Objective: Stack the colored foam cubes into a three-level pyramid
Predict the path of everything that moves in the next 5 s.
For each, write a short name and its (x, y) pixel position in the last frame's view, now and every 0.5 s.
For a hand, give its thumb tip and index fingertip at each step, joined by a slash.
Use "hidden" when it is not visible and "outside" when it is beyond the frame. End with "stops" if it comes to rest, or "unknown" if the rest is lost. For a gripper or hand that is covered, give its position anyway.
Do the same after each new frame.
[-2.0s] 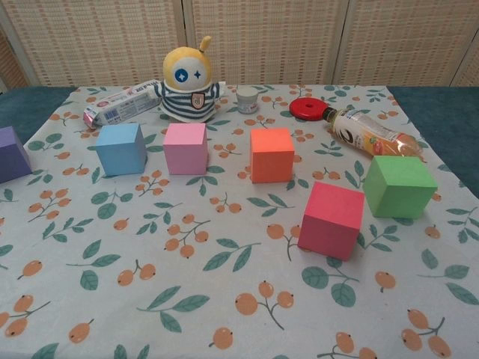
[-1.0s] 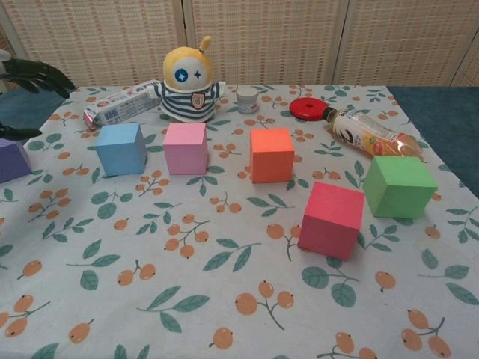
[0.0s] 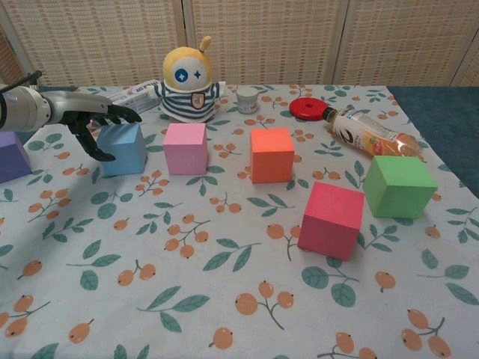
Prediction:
light blue foam cube: (121, 149) (123, 150) (138, 143) (150, 146) (150, 148) (149, 148) (153, 148) stops
left robot hand: (115, 159)/(141, 120) (121, 154)/(142, 126) (136, 148)/(158, 120) (147, 152)/(171, 122) (145, 155)/(174, 119) (139, 154)/(168, 117) (143, 153)/(171, 117) (142, 155)/(169, 120) (144, 156)/(171, 121) stops

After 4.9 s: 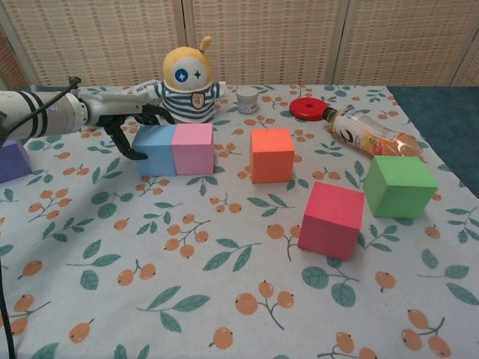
orange foam cube: (272, 155) (272, 155) (272, 155) (272, 155) (272, 155) (272, 155) (272, 155) (272, 155) (271, 155) (255, 143) (240, 141)
left robot hand: (147, 157)/(174, 123) (145, 159)/(173, 125) (124, 147)/(156, 108) (135, 146)/(165, 109) (135, 139)/(160, 102) (92, 127)/(118, 87) (45, 125)/(75, 84) (31, 127)/(60, 84) (29, 125)/(58, 82) stops
right robot hand: outside outside outside outside outside outside (311, 148)/(284, 103) (285, 157)/(264, 116) (277, 164)/(265, 127) (260, 153)/(253, 118) (245, 151)/(240, 117)

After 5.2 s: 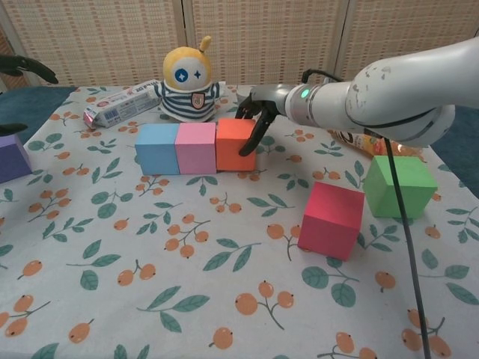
light blue foam cube: (158, 149) (156, 149) (152, 150) (151, 150) stops
pink foam cube: (196, 148) (194, 148) (190, 149) (189, 150) stops
orange foam cube: (236, 144) (233, 147) (230, 148) (229, 149) (228, 149) (228, 149) (228, 149) (227, 149) stops
left robot hand: (28, 127)/(58, 82) (28, 131)/(58, 87) (29, 133)/(59, 89) (29, 135)/(59, 91) (31, 135)/(61, 91) (31, 135)/(62, 91) (28, 137)/(58, 94) (23, 140)/(54, 97) (24, 144)/(55, 102) (21, 154)/(49, 110) (2, 157)/(21, 113)
right robot hand: (240, 154)/(236, 120) (237, 157)/(232, 122) (233, 158)/(229, 123) (232, 159)/(228, 124) (231, 161)/(227, 121) (245, 154)/(236, 106) (262, 142)/(251, 93) (255, 144)/(247, 98) (248, 143)/(238, 96) (288, 123)/(274, 69) (416, 85)/(400, 17)

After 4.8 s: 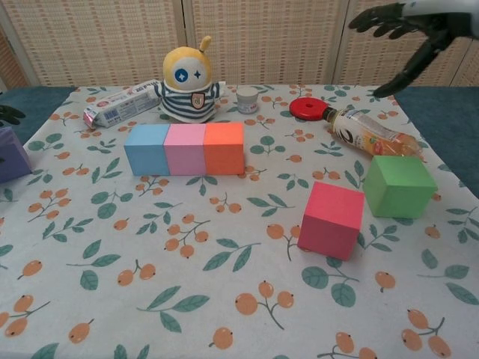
purple foam cube: (6, 156) (6, 156) (6, 155) (35, 136) (87, 110) (147, 96) (160, 107) (161, 110) (162, 114) (158, 115) (157, 115)
left robot hand: (4, 160)/(25, 116) (0, 153)/(15, 108) (0, 155)/(9, 117) (33, 132)/(46, 103) (87, 104)/(104, 79) (148, 89)/(167, 64) (163, 103)/(182, 79) (164, 104)/(185, 81) (162, 110)/(184, 87) (159, 111)/(182, 89) (157, 111)/(180, 89)
right robot hand: (374, 94)/(350, 26) (478, 71)/(474, 3) outside outside outside outside outside outside outside outside outside

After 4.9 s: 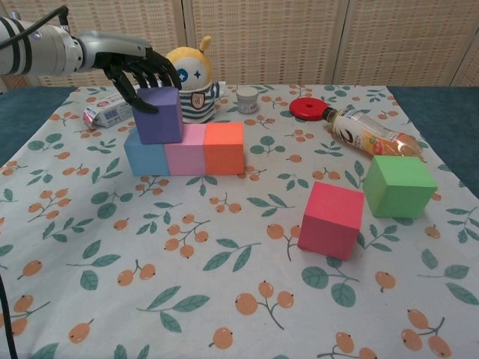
left robot hand: (157, 111)/(180, 89) (157, 112)/(181, 91) (158, 113)/(182, 91) (160, 113)/(184, 91) (160, 114)/(185, 90) (148, 105)/(177, 76) (93, 105)/(121, 69) (23, 115)/(49, 73) (0, 123)/(18, 80) (0, 135)/(5, 92) outside
right robot hand: outside outside outside outside outside outside outside (470, 175)/(435, 114) (426, 191)/(389, 132) (394, 203)/(353, 141) (363, 226)/(321, 160)

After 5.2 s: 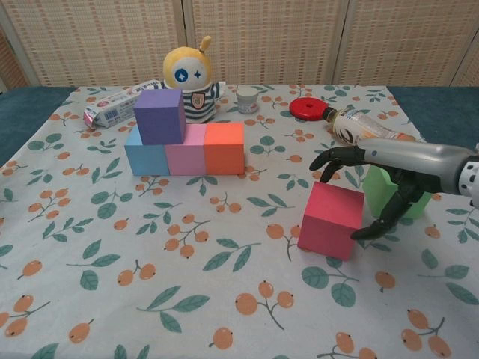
red foam cube: (332, 221) (329, 216) (319, 204) (303, 195) (308, 206) (308, 207) (311, 160) (273, 101) (241, 105) (215, 110) (205, 113)
left robot hand: outside outside outside (0, 153)/(4, 112) outside outside outside (0, 157)/(10, 114) (0, 158)/(27, 115) (0, 161)/(31, 118) (0, 164)/(28, 121)
right robot hand: (352, 236)/(311, 169) (343, 234)/(308, 172) (331, 216)/(297, 167) (317, 205)/(274, 163) (327, 216)/(281, 154) (328, 223)/(293, 173) (329, 172)/(305, 126) (289, 109)/(268, 69) (254, 111)/(239, 76) (225, 115)/(212, 83) (216, 117)/(204, 85)

